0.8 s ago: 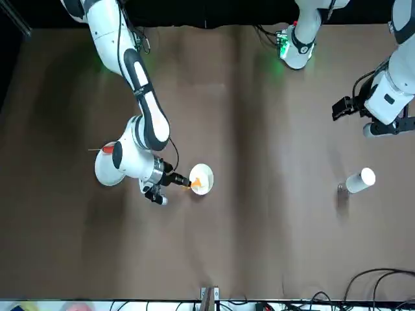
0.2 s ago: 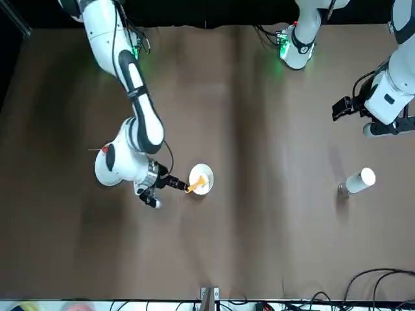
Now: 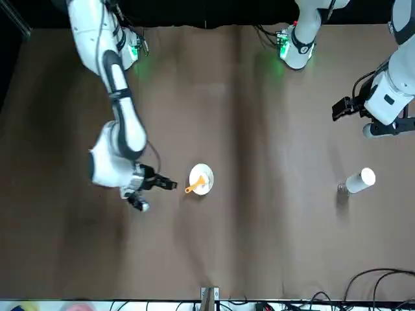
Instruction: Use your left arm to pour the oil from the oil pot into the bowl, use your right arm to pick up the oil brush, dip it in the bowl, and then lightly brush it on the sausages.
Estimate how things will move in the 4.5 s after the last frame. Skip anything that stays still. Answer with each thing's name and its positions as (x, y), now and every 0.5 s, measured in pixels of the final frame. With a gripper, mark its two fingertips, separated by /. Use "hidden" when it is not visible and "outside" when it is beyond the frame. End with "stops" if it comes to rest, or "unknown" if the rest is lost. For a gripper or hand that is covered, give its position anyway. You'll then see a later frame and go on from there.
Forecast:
left gripper: (176, 189)/(178, 184) (136, 167)/(137, 162) (106, 140)/(106, 134) (96, 114)/(95, 108) (94, 101)/(92, 94) (85, 98)/(84, 91) (76, 103)/(75, 96) stops

